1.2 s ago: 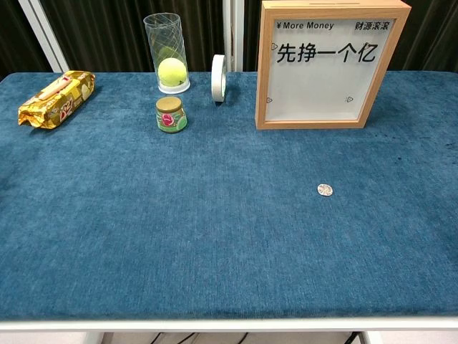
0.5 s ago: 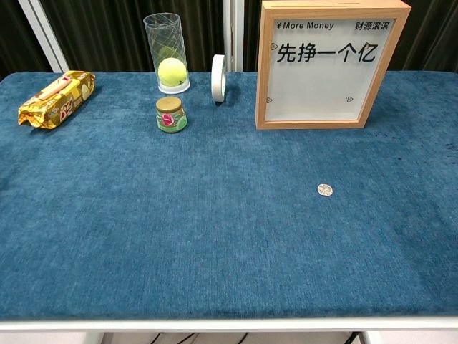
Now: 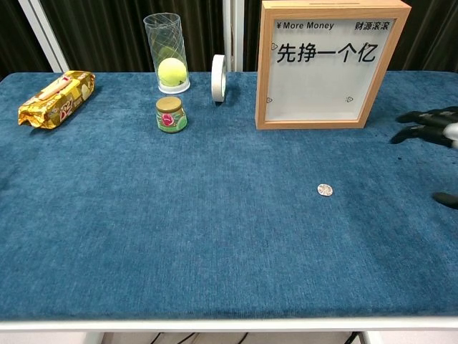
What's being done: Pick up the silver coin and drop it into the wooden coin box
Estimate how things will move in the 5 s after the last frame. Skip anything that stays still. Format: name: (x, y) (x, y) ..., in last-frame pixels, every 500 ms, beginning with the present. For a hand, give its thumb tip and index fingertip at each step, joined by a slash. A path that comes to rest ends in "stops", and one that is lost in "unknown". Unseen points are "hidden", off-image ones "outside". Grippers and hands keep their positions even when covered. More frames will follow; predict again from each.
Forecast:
silver coin: (325, 190) (325, 190) (325, 190) (325, 190) (325, 189) (329, 191) (333, 193) (335, 193) (335, 193) (336, 187) (350, 122)
right five-fingered robot hand: (434, 196)/(392, 141) (379, 202)/(348, 166) (355, 200)/(331, 175) (343, 200)/(324, 183) (339, 201)/(322, 186) (335, 198)/(324, 189) (334, 196)/(322, 184) (333, 196)/(316, 176) (333, 195)/(327, 185) (336, 189)/(335, 184) (351, 124)/(349, 118)

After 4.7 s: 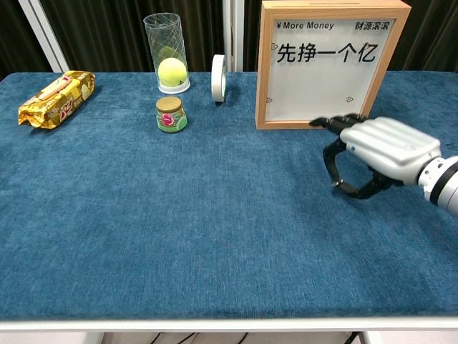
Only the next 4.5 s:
silver coin: (337, 183) (359, 80) hidden hidden hidden hidden hidden (340, 7) (318, 74) (304, 115)
right five-fingered robot hand: (337, 185)/(336, 181) (360, 83)/(358, 76) outside outside outside outside (350, 1)/(341, 0) (346, 4)/(339, 1) outside outside

